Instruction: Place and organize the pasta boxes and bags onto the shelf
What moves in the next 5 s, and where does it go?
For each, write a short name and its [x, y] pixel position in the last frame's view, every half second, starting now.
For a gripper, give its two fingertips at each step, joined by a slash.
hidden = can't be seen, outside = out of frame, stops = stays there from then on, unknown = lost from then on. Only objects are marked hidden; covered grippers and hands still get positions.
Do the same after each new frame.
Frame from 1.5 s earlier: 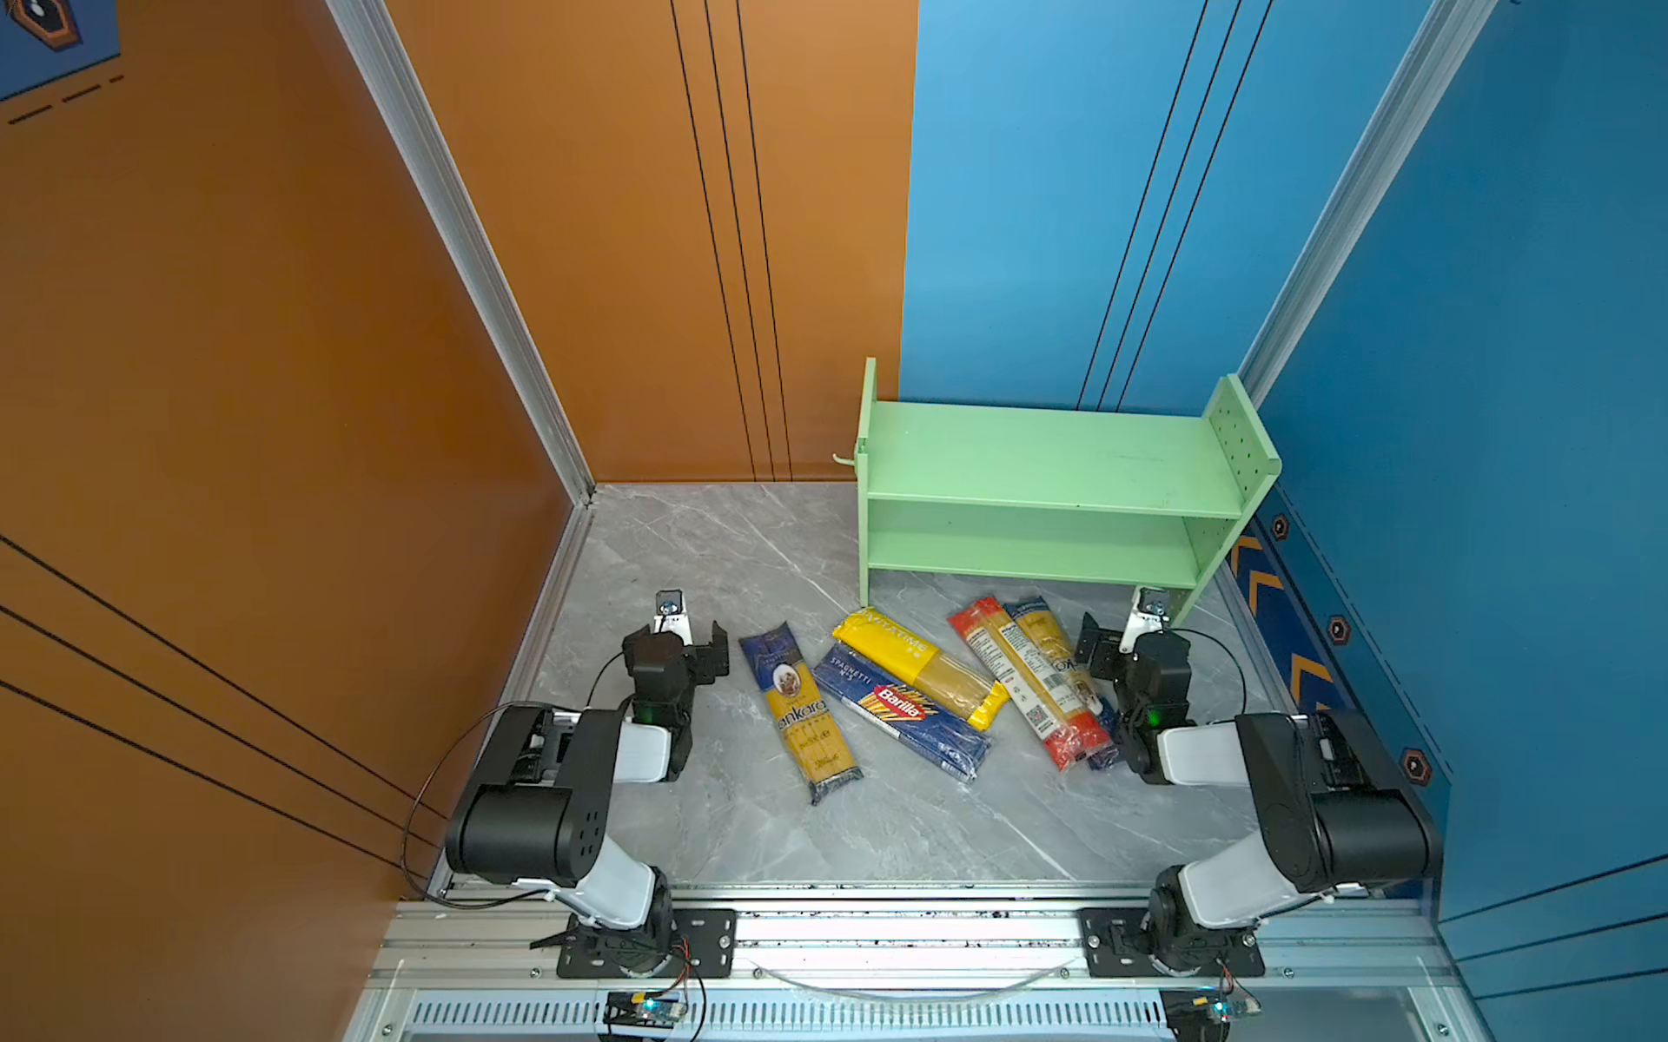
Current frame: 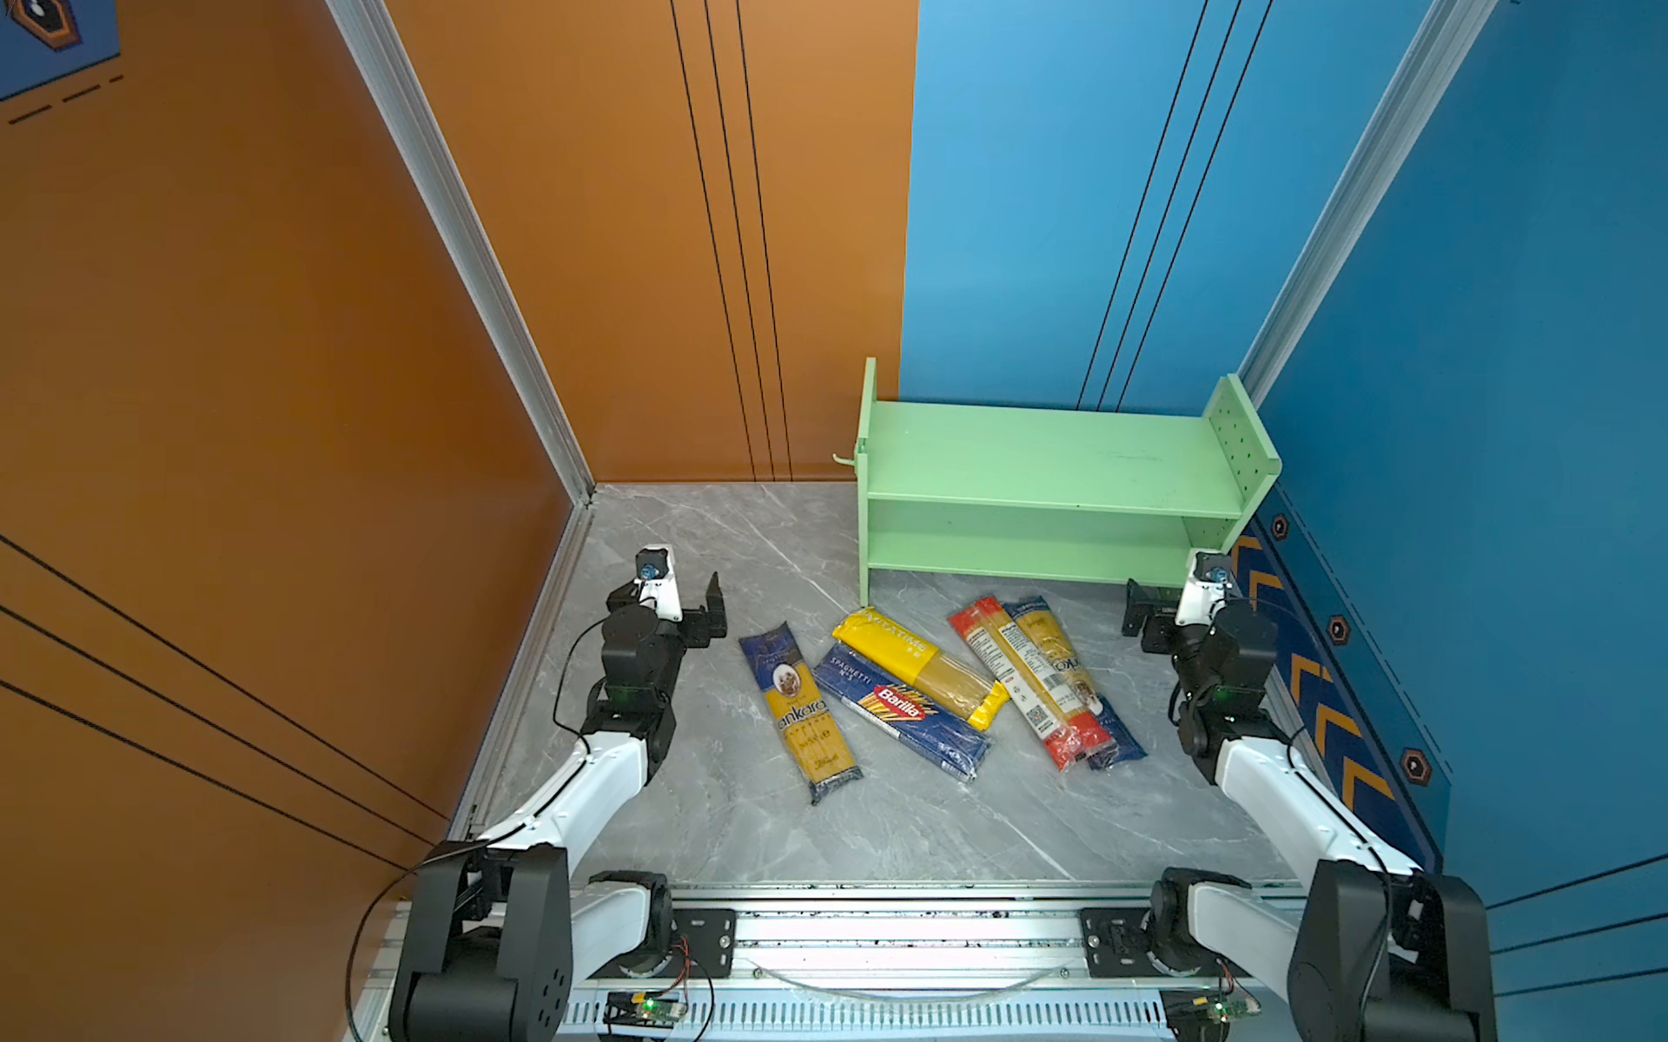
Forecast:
green two-tier shelf: [1053, 492] [1053, 492] [1053, 492] [1053, 492] [1053, 492] [1053, 492] [1053, 492] [1053, 492] [1053, 492] [1048, 492] [1014, 487]
robot's left gripper: [647, 578]/[715, 578] [674, 560]/[738, 563] [685, 558]/[747, 561] [697, 559]/[758, 564] stops
robot's right gripper: [1134, 583]/[1206, 588] [1197, 589]/[1270, 604] [1237, 584]/[1298, 613] [1248, 559]/[1300, 591] [1242, 544]/[1286, 578] [1236, 529]/[1282, 562] [1238, 516]/[1291, 539] [1221, 526]/[1282, 532] [1214, 524]/[1273, 521] [1205, 514]/[1266, 506] [1160, 509]/[1217, 491]

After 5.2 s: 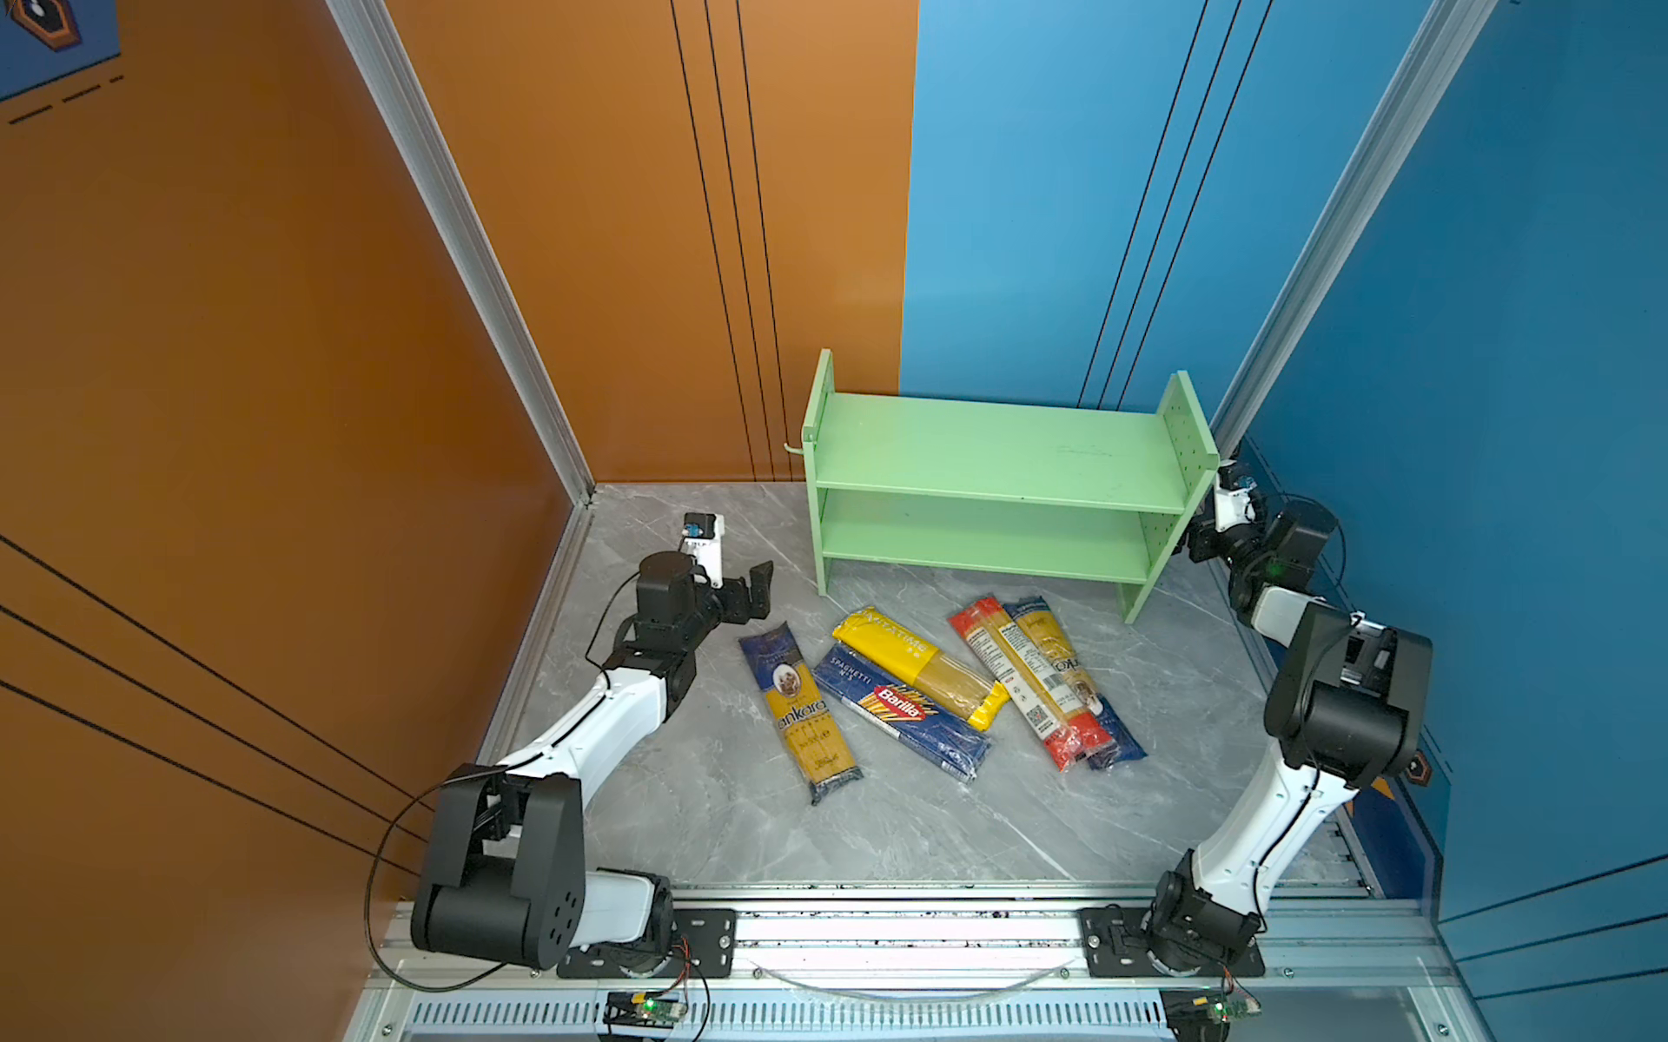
green two-tier shelf: [1001, 485] [1001, 485] [1001, 485] [997, 484] [990, 483] [983, 482] [967, 481] [947, 480] stops
robot's left gripper: [711, 560]/[771, 566] [761, 554]/[816, 573] [782, 543]/[837, 561] [780, 531]/[840, 541] [761, 531]/[824, 535] [744, 532]/[808, 529] [733, 551]/[796, 546] [719, 560]/[784, 554] [717, 548]/[783, 551] [701, 555]/[769, 563] [702, 588]/[768, 595]
robot's right gripper: [1158, 506]/[1214, 487] [1157, 501]/[1215, 483] [1157, 501]/[1215, 482] [1155, 503]/[1213, 485] [1152, 498]/[1210, 482] [1139, 487]/[1195, 469] [1126, 478]/[1182, 459] [1100, 465]/[1154, 444] [1106, 481]/[1160, 467] [1175, 471]/[1241, 471] [1139, 563]/[1205, 569]

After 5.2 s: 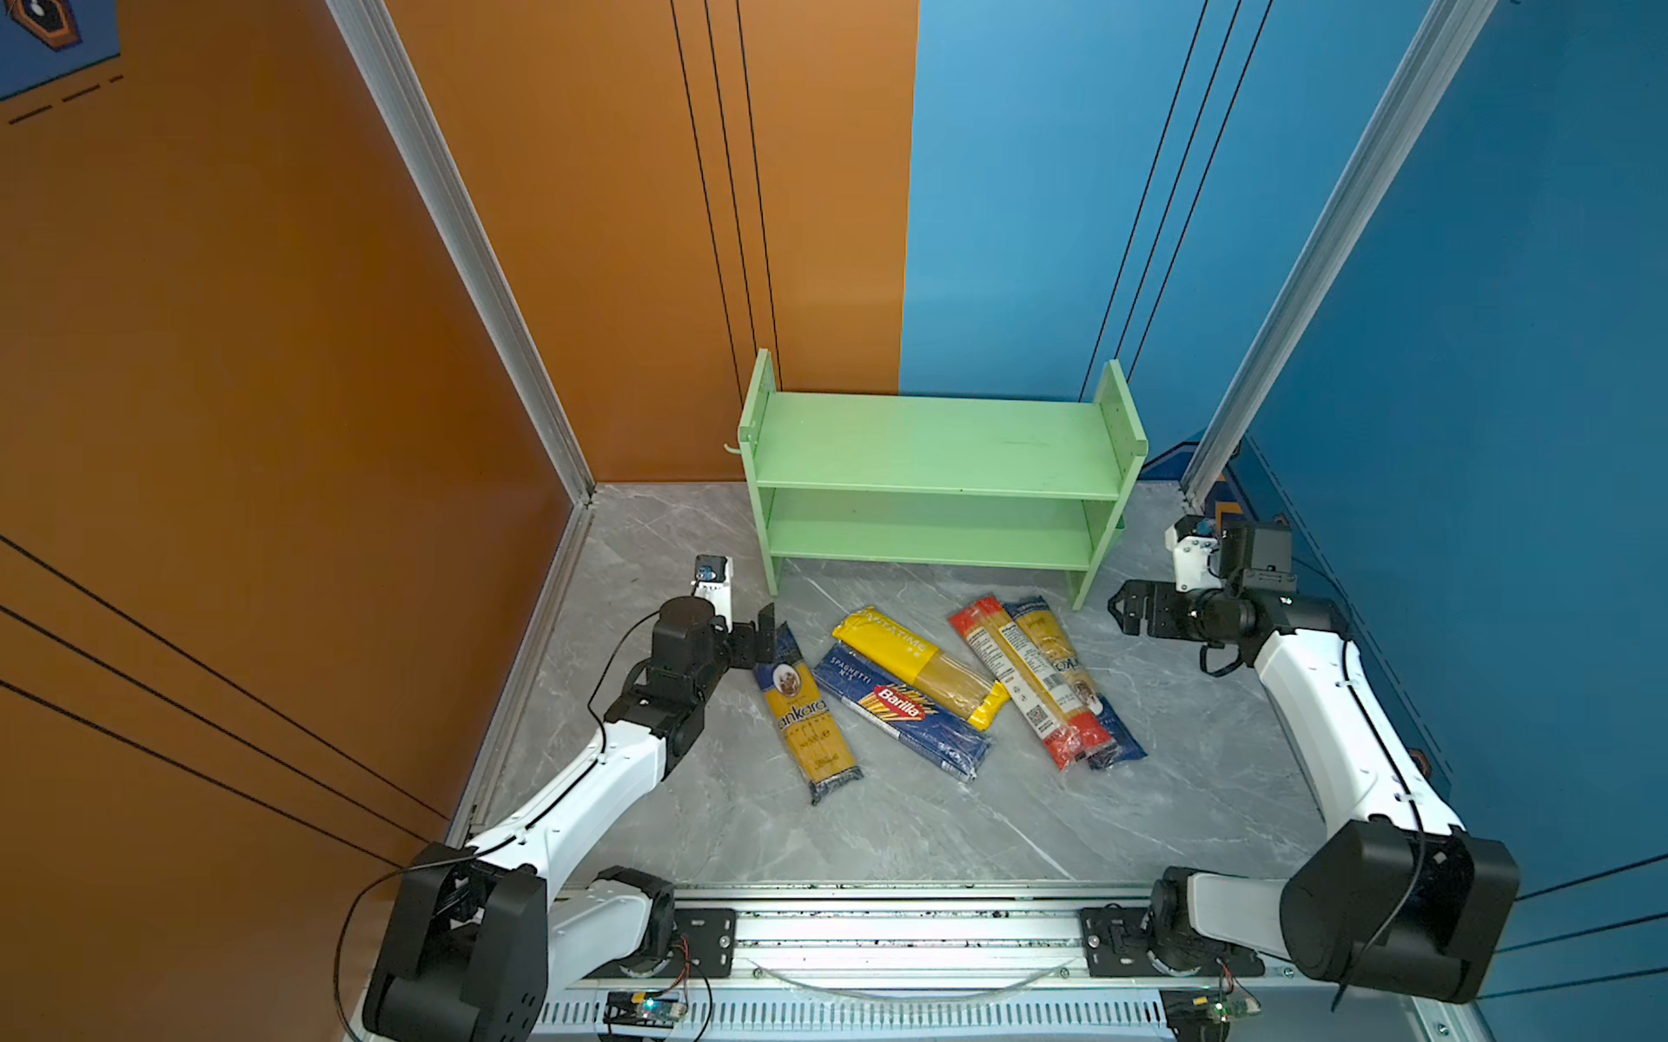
navy and yellow spaghetti bag: [800, 711] [800, 711] [800, 711] [800, 711] [800, 711] [800, 711] [800, 711] [791, 713] [766, 714] stops
robot's left gripper: [706, 602]/[771, 608] [711, 621]/[774, 623] [719, 633]/[780, 636] [725, 646]/[784, 647] [728, 658]/[787, 656] [730, 686]/[786, 678] [716, 710]/[773, 694] [713, 714]/[769, 696] [707, 719]/[763, 699] [696, 725]/[752, 701] [688, 731]/[742, 703]
robot's right gripper: [1114, 604]/[1179, 609] [1031, 646]/[1092, 632] [968, 690]/[1019, 661] [922, 714]/[963, 680] [908, 725]/[949, 687] [862, 721]/[906, 670] [860, 720]/[904, 671] [832, 726]/[875, 676] [777, 732]/[819, 682] [780, 741]/[817, 689] [800, 818]/[822, 752]

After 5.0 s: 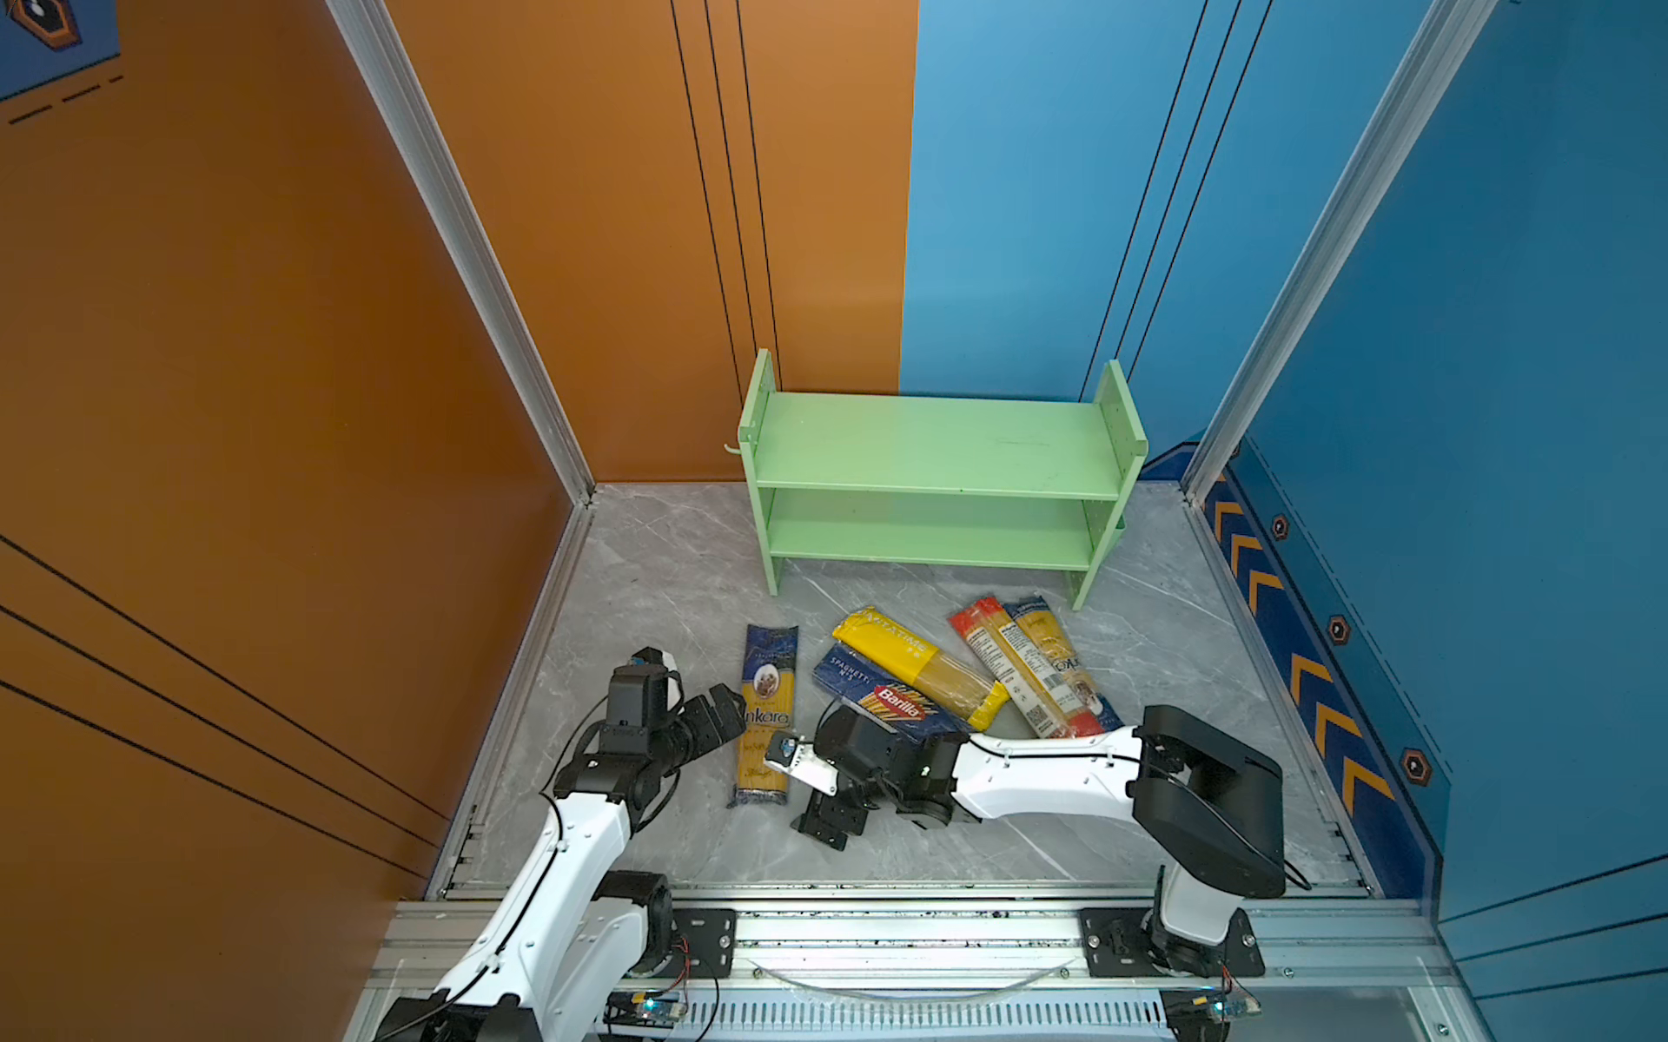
navy and yellow spaghetti bag: [764, 714] [764, 714] [761, 671] stops
robot's left gripper: [688, 732]/[742, 703] [686, 734]/[738, 702] [681, 730]/[732, 697] [687, 732]/[739, 702] [700, 727]/[759, 709] [720, 712]/[781, 703] stops
robot's right gripper: [796, 820]/[818, 753] [771, 803]/[794, 738] [759, 740]/[791, 685] [773, 720]/[807, 665] [820, 708]/[857, 654] [852, 700]/[894, 652] [879, 680]/[925, 638] stops

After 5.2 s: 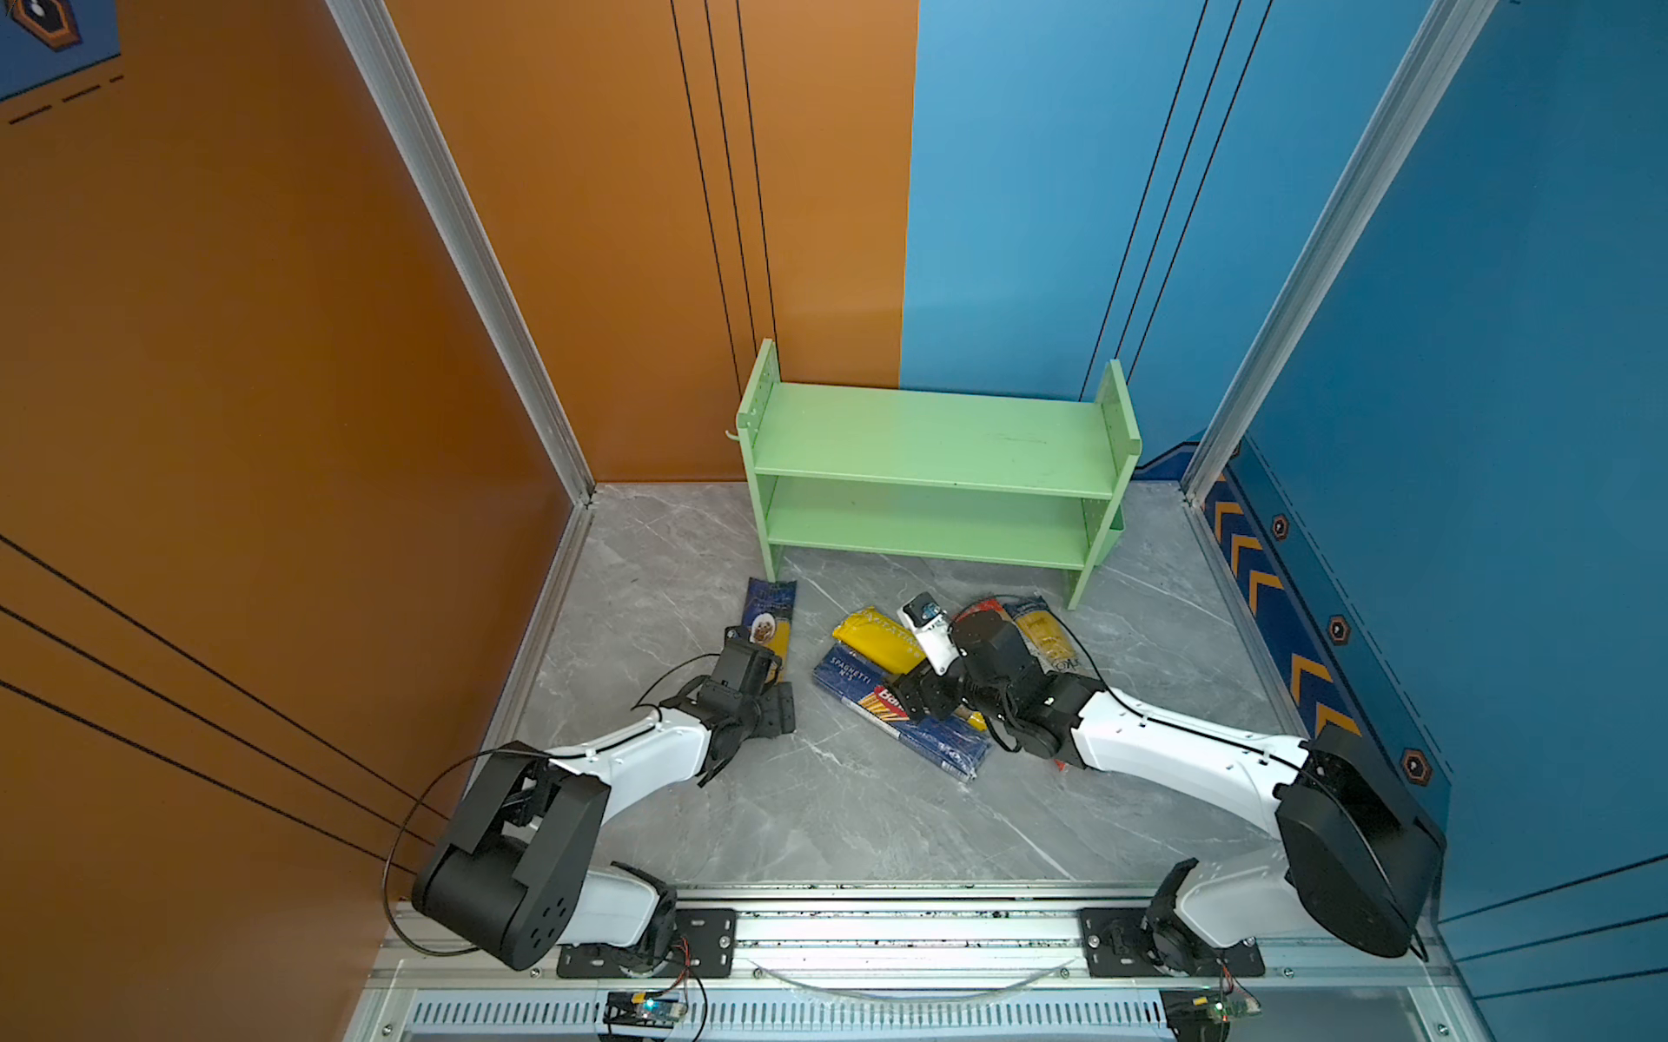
robot's left gripper: [733, 710]/[787, 704] [729, 717]/[785, 714] [726, 722]/[780, 718] [735, 720]/[775, 717] [740, 719]/[772, 717] [744, 716]/[774, 715] [746, 723]/[775, 721] [735, 734]/[763, 732] [731, 737]/[759, 735] [729, 727]/[757, 725] [728, 715]/[756, 714]

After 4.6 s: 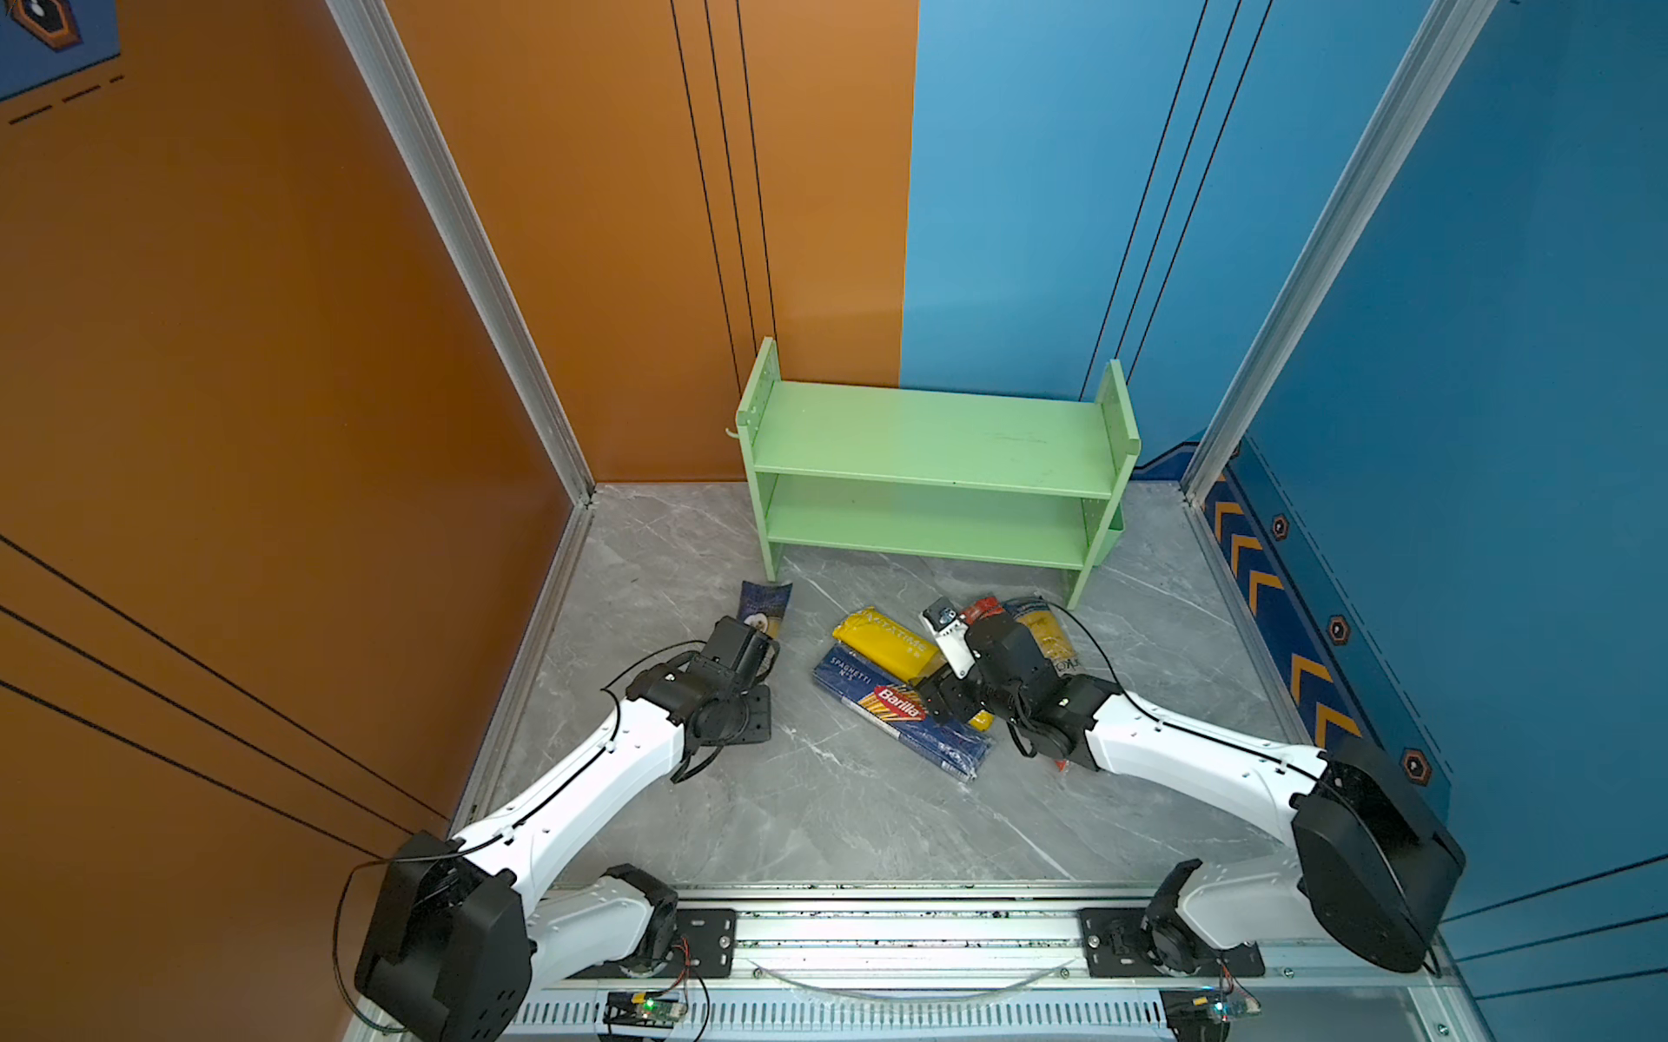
navy and yellow spaghetti bag: [748, 662] [748, 652] [748, 642] [753, 630] [768, 612] [786, 587] [804, 561] [816, 494] [834, 414] [844, 356] [822, 384]
robot's left gripper: [731, 720]/[759, 718] [727, 715]/[755, 713] [723, 707]/[751, 706] [732, 697]/[760, 696] [742, 684]/[771, 683] [757, 658]/[786, 659] [773, 632]/[801, 633] [786, 573]/[815, 575] [815, 489]/[843, 491] [814, 438]/[842, 439] [800, 458]/[828, 458]

